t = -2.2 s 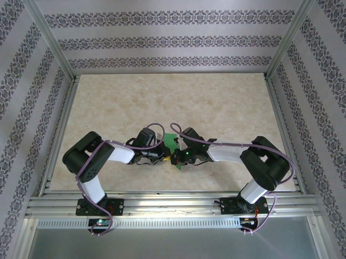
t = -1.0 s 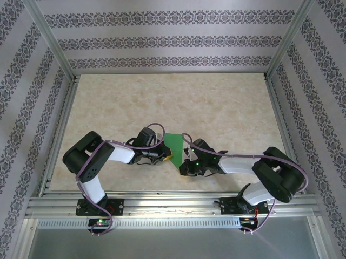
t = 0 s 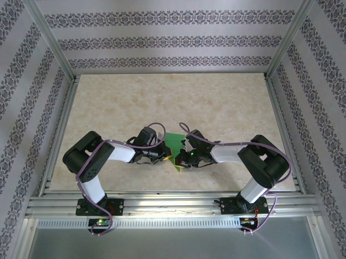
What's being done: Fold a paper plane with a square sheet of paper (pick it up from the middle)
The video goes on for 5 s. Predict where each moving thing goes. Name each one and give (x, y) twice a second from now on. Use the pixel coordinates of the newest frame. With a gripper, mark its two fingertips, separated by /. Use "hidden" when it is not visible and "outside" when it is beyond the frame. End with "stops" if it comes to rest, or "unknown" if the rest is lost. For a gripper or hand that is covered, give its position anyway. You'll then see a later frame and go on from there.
robot's left gripper: (172, 155)/(172, 155) (171, 154)/(171, 154) (165, 151)/(165, 151) (159, 144)/(159, 144) (174, 153)/(174, 153) (169, 156)/(169, 156) (162, 149)/(162, 149) (168, 153)/(169, 153) (168, 155)/(168, 155) stops
robot's right gripper: (175, 165)/(175, 165) (175, 165)/(175, 165) (175, 165)/(175, 165) (175, 165)/(175, 165) (176, 165)/(176, 165) (176, 165)/(176, 165) (177, 165)/(177, 165) (177, 166)/(177, 166) (173, 161)/(173, 161) (174, 165)/(175, 165) (183, 174)/(184, 174)

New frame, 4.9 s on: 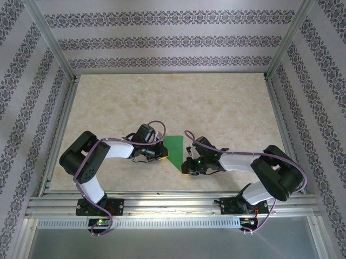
robot's left gripper: (168, 155)/(168, 155) (165, 156)/(165, 156) (163, 158)/(164, 158) (158, 150)/(161, 147) (159, 153)/(162, 150) (156, 151)/(161, 148) (156, 153)/(161, 149) (158, 152)/(163, 148) (159, 151)/(164, 146) (161, 150)/(165, 146) (164, 147)/(166, 145)
robot's right gripper: (181, 172)/(182, 172) (185, 169)/(187, 170) (188, 162)/(191, 162) (181, 158)/(186, 159) (177, 156)/(180, 157) (177, 155)/(178, 155) (177, 152)/(177, 152) (178, 151)/(178, 151) (180, 151)/(180, 151) stops

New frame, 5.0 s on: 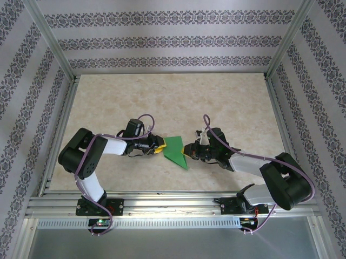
green folded paper: (175, 151) (172, 151) (167, 150) (165, 149) (164, 149) stops
robot's left gripper: (164, 147)/(166, 145) (164, 143)/(164, 143) (160, 142)/(160, 142) (158, 141)/(158, 141) (158, 142)/(158, 142) (153, 146)/(157, 140) (155, 144)/(157, 141) (156, 141)/(156, 141) stops
robot's right gripper: (182, 151)/(182, 151) (184, 153)/(188, 155) (177, 163)/(183, 158) (171, 161)/(175, 156) (171, 159)/(173, 157) (172, 157)/(173, 157) (171, 158)/(172, 157) (173, 160)/(176, 158) stops

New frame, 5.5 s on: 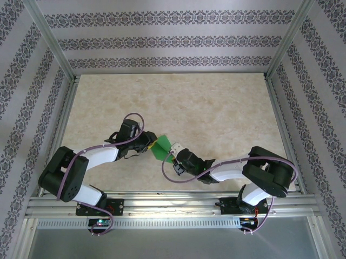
robot's left gripper: (154, 142)/(157, 139) (148, 141)/(152, 136) (149, 141)/(151, 139) (154, 144)/(155, 143) (156, 146)/(157, 146) (156, 148)/(156, 147) (156, 147)/(156, 146) (160, 141)/(160, 141) (164, 142)/(164, 142) stops
robot's right gripper: (174, 158)/(174, 158) (168, 158)/(168, 158) (166, 154)/(166, 154) (167, 156)/(167, 156) stops

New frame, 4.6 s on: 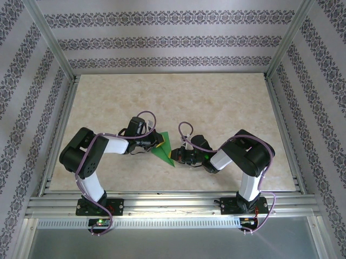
robot's right gripper: (169, 155)/(169, 155) (169, 155)/(169, 155) (169, 155)/(169, 155) (169, 155)/(169, 155) (170, 155)/(170, 155) (171, 155)/(171, 156) (172, 157)/(172, 157) (172, 156)/(172, 156) (172, 156)/(172, 156) (173, 157)/(174, 158) (174, 160)/(175, 161)

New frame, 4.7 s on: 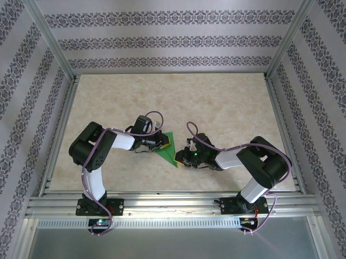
robot's right gripper: (174, 159)/(176, 160) (175, 161)/(176, 162) (175, 162)/(178, 163) (173, 162)/(175, 162) (173, 162)/(175, 162) (174, 162)/(176, 163) (176, 164)/(177, 164) (176, 163)/(178, 164) (177, 164)/(178, 165) (176, 162)/(179, 163) (168, 156)/(169, 156)

